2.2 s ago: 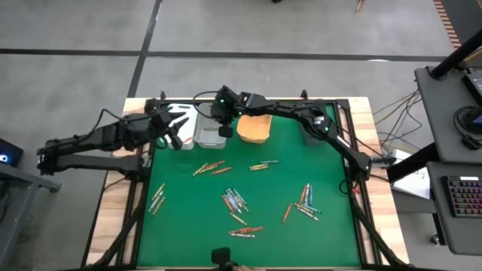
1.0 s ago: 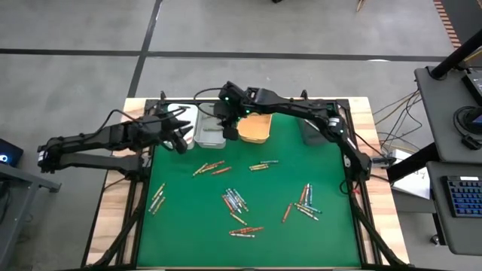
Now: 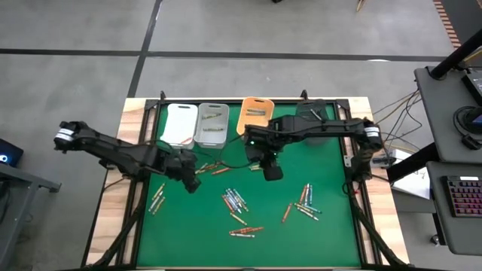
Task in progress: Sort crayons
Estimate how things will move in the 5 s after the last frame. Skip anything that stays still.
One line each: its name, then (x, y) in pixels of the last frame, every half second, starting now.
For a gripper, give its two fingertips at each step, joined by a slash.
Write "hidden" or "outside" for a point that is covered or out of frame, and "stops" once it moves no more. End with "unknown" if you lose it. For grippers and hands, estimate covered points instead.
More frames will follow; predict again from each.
robot's left gripper: (193, 176)/(195, 178) (166, 199)/(168, 202) (161, 197)/(166, 201) (161, 199)/(166, 203) (163, 202)/(168, 205) (167, 204)/(167, 204) (176, 203)/(176, 203) (194, 173)/(194, 173) (205, 142)/(205, 142) (214, 114)/(214, 114) (216, 113)/(216, 113)

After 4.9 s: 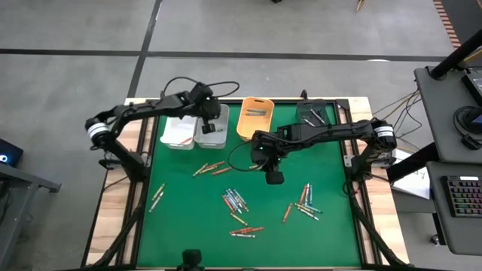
robot's left gripper: (216, 113)/(216, 113) (215, 113)/(216, 114) (214, 113)/(214, 116) (218, 119)/(219, 122) (220, 138)/(221, 141) (220, 140)/(220, 143) (221, 140)/(221, 143) (221, 139)/(222, 142) stops
robot's right gripper: (261, 171)/(260, 167) (261, 171)/(260, 166) (260, 170)/(260, 166) (262, 174)/(262, 170) (263, 168)/(264, 164) (278, 167)/(278, 163) (275, 163)/(275, 159) (273, 165)/(273, 161) (274, 165)/(274, 161) (274, 163)/(274, 162) (270, 151)/(270, 151)

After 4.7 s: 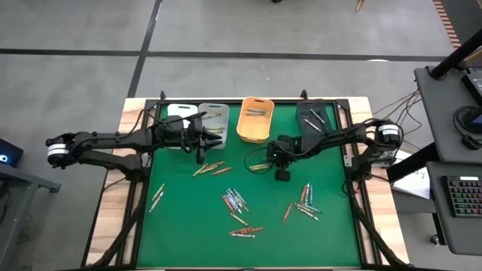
green crayon: (270, 160) hidden hidden hidden hidden (258, 119) hidden hidden hidden (258, 119) (258, 119)
robot's left gripper: (222, 138)/(222, 142) (221, 136)/(222, 139) (218, 134)/(219, 137) (216, 132)/(217, 136) (218, 133)/(219, 136) (215, 147)/(216, 150) (206, 172)/(207, 174) (214, 170)/(215, 172) (222, 162)/(222, 165) (222, 151)/(222, 154) (224, 146)/(224, 150)
robot's right gripper: (275, 160)/(275, 160) (261, 136)/(261, 135) (259, 117)/(259, 117) (260, 119)/(260, 119) (257, 118)/(258, 114) (258, 122)/(260, 118) (248, 158)/(247, 155) (271, 173)/(271, 171) (300, 182)/(302, 180) (315, 201)/(317, 199) (312, 197)/(315, 196)

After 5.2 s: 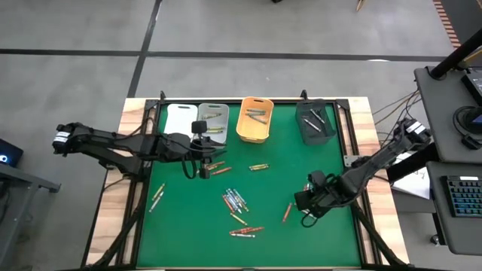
red crayon: (303, 194) hidden hidden hidden hidden hidden (254, 156) (247, 148) (241, 142) (238, 138) hidden
robot's left gripper: (226, 145)/(227, 149) (230, 141)/(230, 145) (230, 139)/(230, 142) (230, 139)/(230, 142) (230, 139)/(230, 142) (233, 154)/(233, 157) (237, 154)/(236, 160) (248, 149)/(247, 160) (247, 148)/(247, 148) (219, 123)/(219, 124) (181, 121)/(181, 122)
robot's right gripper: (305, 199)/(309, 198) (301, 196)/(306, 195) (301, 195)/(306, 194) (300, 194)/(304, 193) (293, 184)/(294, 184) (270, 172)/(271, 172) (255, 156)/(255, 156) (245, 153)/(245, 152) (244, 148)/(243, 146) (248, 135)/(250, 129) (247, 136)/(249, 131)

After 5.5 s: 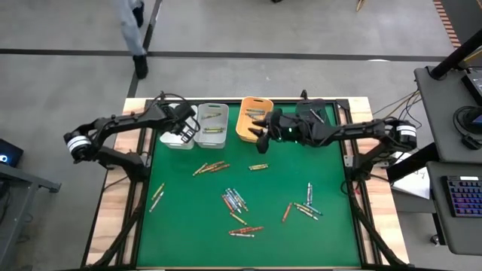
robot's left gripper: (177, 125)/(177, 126) (177, 124)/(177, 124) (173, 127)/(173, 127) (186, 131)/(186, 131) (179, 128)/(179, 128) (177, 128)/(179, 129) (180, 113)/(182, 115) (199, 105)/(201, 107) (211, 141)/(211, 144) stops
robot's right gripper: (249, 127)/(252, 121) (253, 106)/(257, 101) (254, 96)/(258, 90) (272, 51)/(277, 48) (274, 50)/(278, 48) (278, 47)/(280, 46) (259, 74)/(260, 72) (259, 148)/(260, 147) (293, 185)/(294, 182) (312, 184)/(314, 182) (275, 177)/(276, 174)

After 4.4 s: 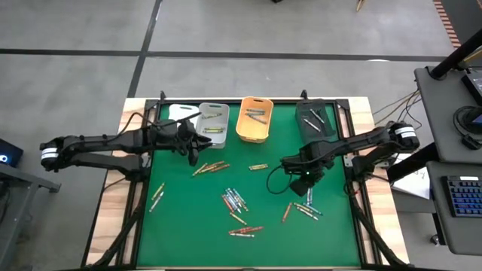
teal crayon: (311, 194) (311, 194) (311, 194) (311, 194) (311, 194) (311, 194) (311, 194) (313, 194) (316, 195) (319, 197) (322, 190)
robot's right gripper: (310, 186)/(313, 184) (281, 177)/(282, 174) (290, 195)/(292, 193) (315, 192)/(317, 190) (313, 191)/(316, 190) (313, 188)/(315, 187) (312, 188)/(315, 186) (313, 187)/(316, 186) (315, 188)/(318, 187) (317, 187)/(317, 187) (314, 176)/(315, 176)

